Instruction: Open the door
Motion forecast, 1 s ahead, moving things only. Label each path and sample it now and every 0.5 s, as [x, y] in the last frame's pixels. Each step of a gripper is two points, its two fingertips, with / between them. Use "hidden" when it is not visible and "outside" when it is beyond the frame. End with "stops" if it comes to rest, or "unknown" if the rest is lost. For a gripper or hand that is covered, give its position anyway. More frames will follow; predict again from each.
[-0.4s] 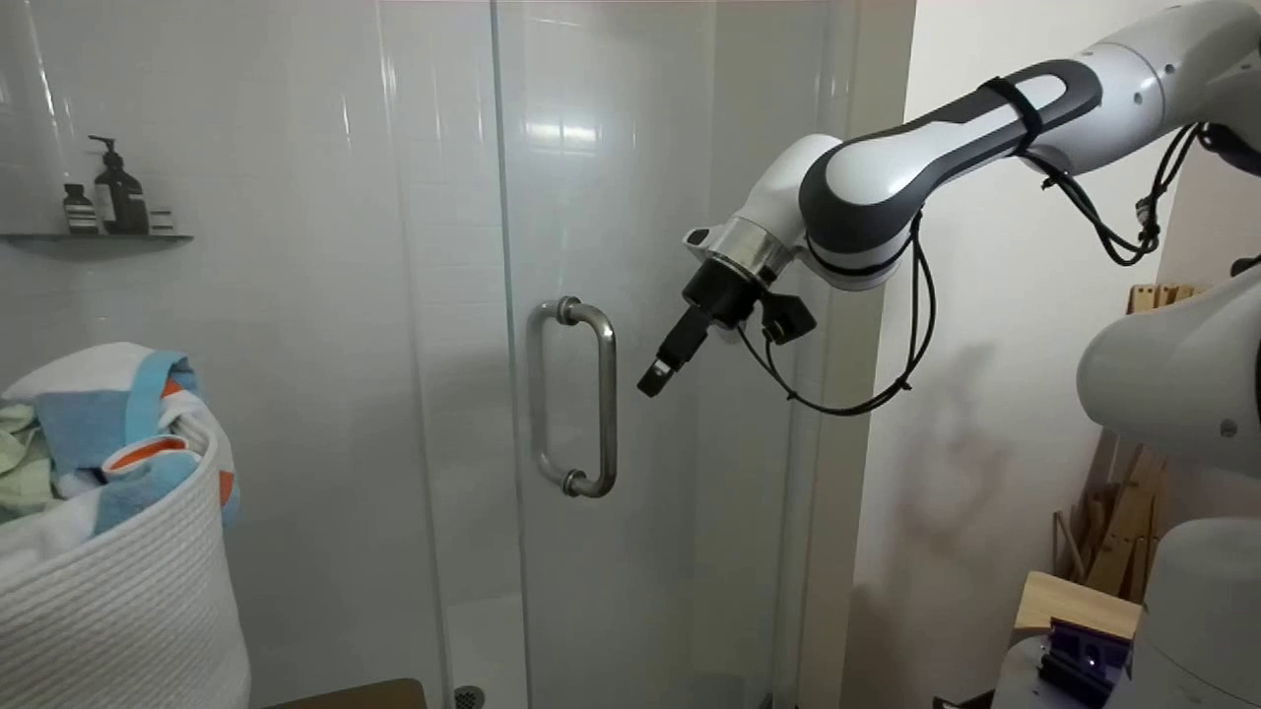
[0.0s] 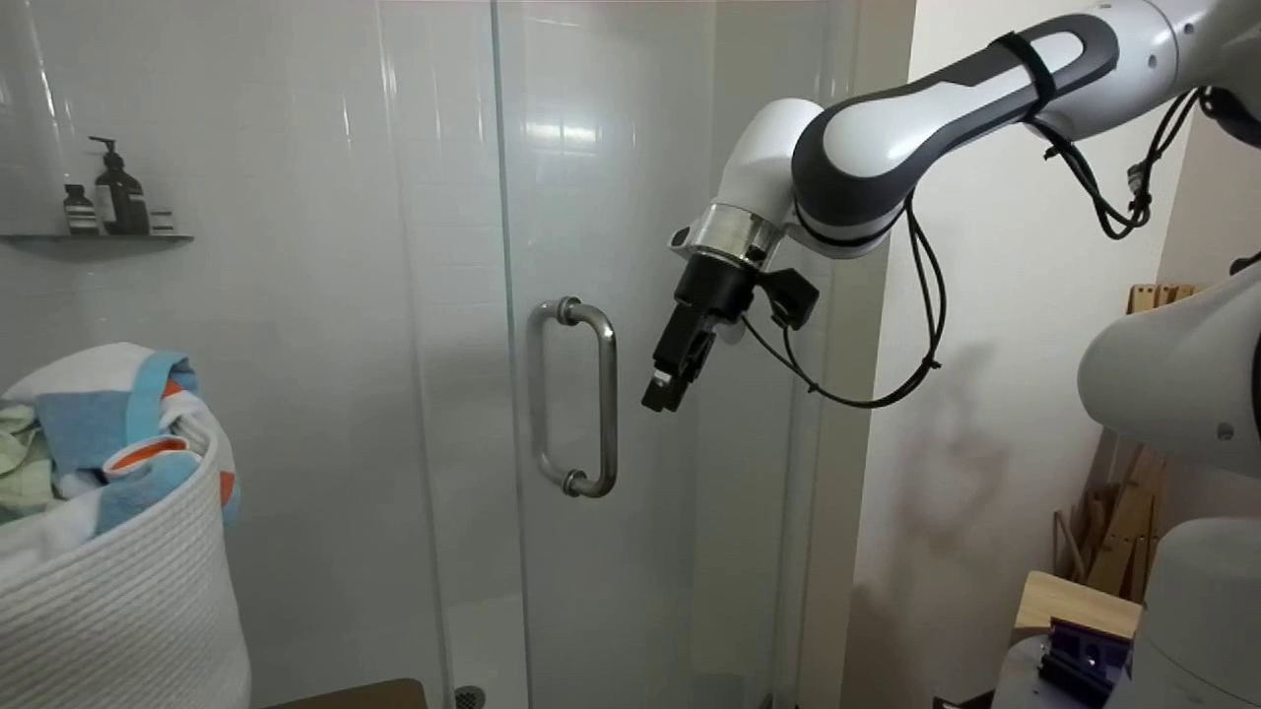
gripper: [668, 408]/[651, 407] [676, 403]/[639, 414] [699, 342]/[648, 372]

